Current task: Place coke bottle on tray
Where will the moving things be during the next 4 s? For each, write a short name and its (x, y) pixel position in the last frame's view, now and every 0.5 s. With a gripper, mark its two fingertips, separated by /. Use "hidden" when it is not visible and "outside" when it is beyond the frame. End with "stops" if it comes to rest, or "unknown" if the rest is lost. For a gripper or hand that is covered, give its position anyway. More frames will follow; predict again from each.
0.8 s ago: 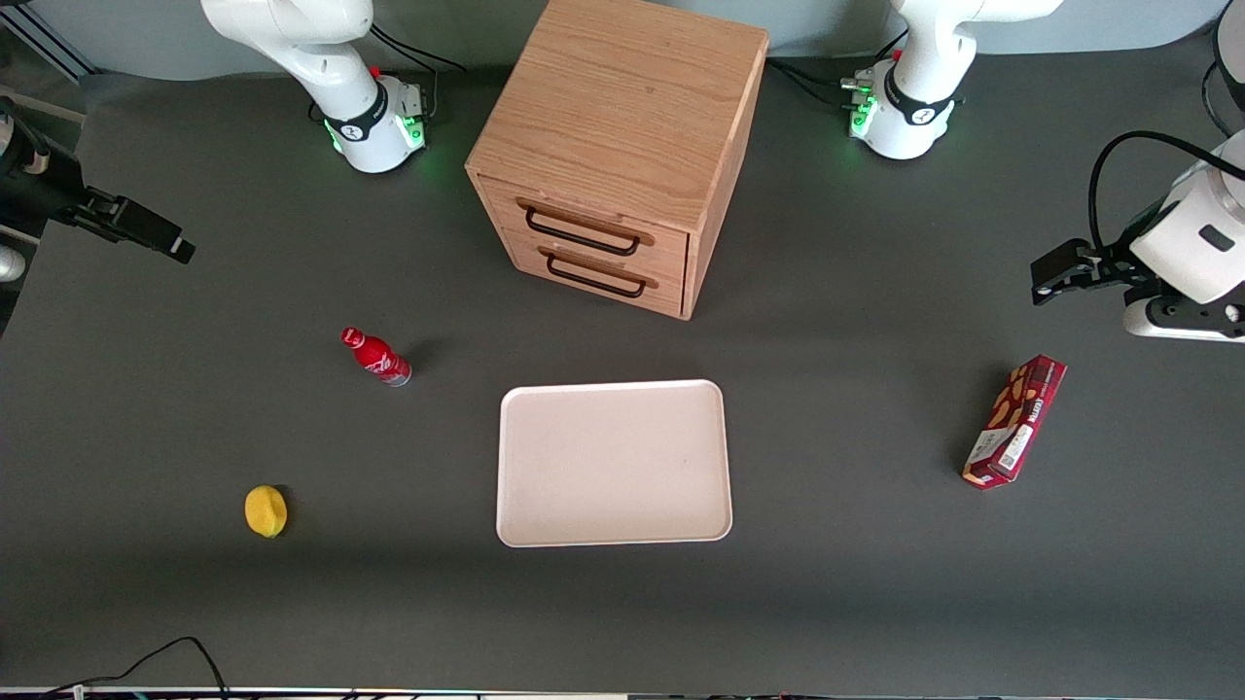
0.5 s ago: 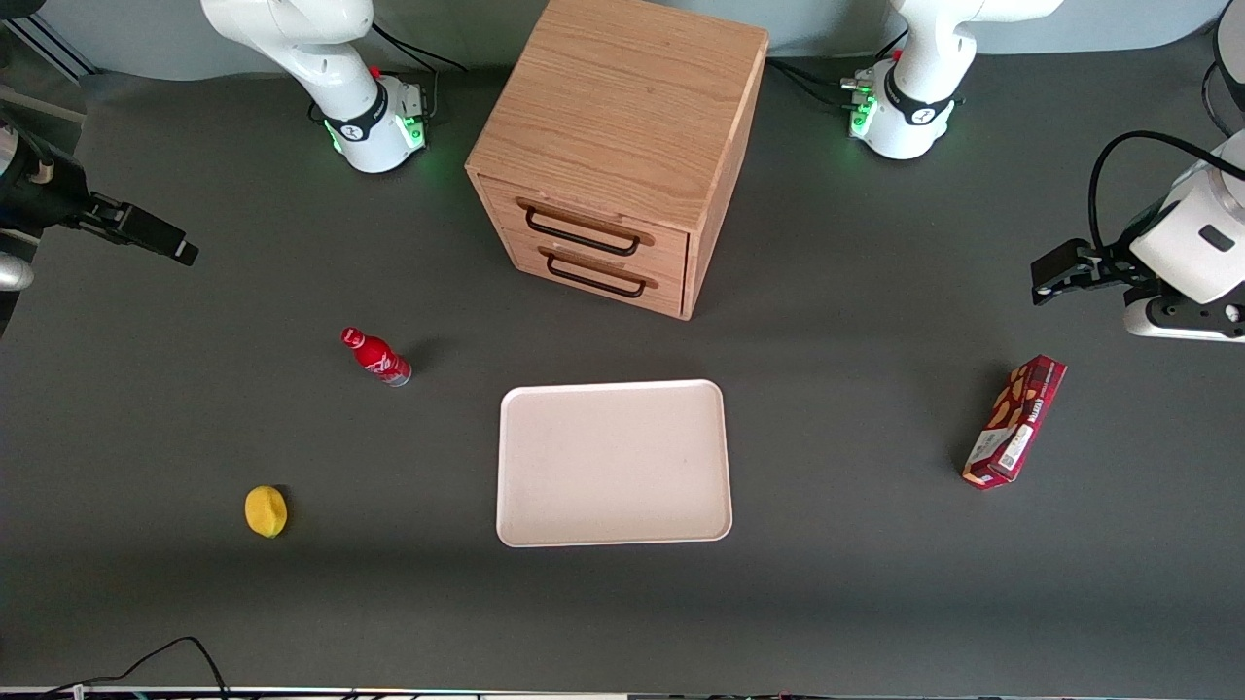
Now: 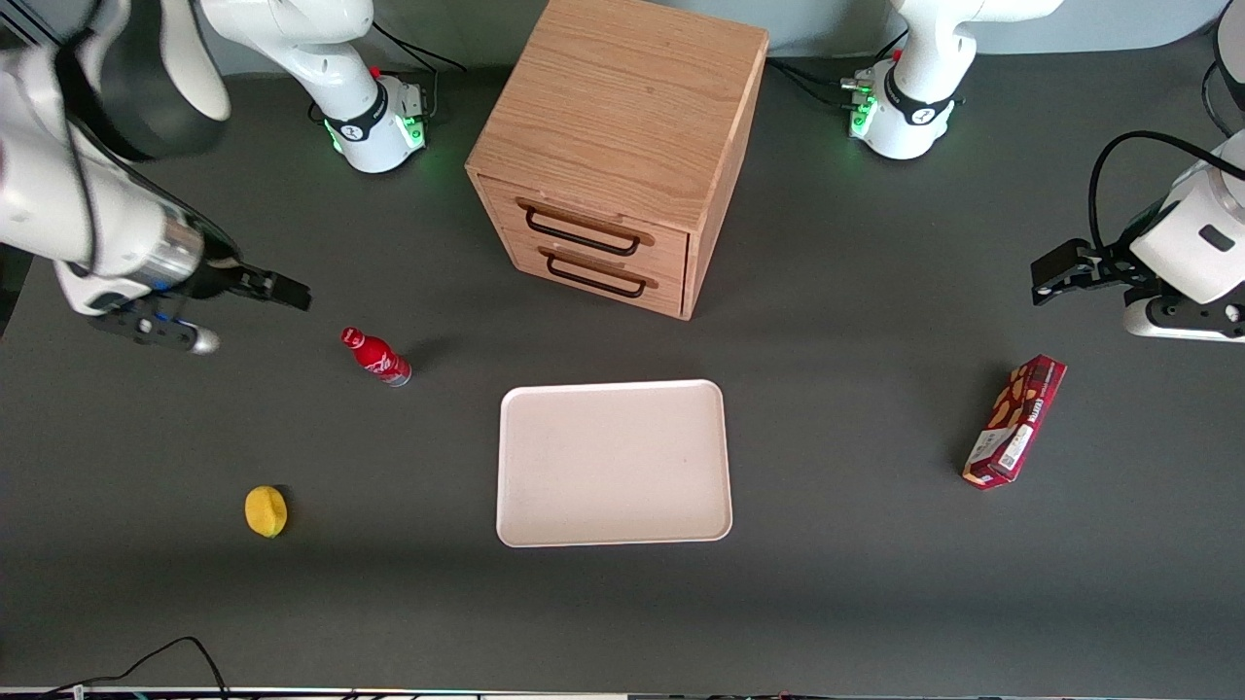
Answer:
red coke bottle: (379, 358) (379, 358) (379, 358) (343, 342) (315, 349) (391, 410) (475, 474) (516, 506) (516, 506)
left gripper: (309, 292)/(305, 307) (341, 311)/(336, 327) (372, 330)/(366, 346) (333, 316)/(327, 333) (289, 322)/(282, 339) (372, 390)/(363, 409) (465, 464)/(456, 485) (437, 433)/(427, 456) (296, 306)/(288, 331)

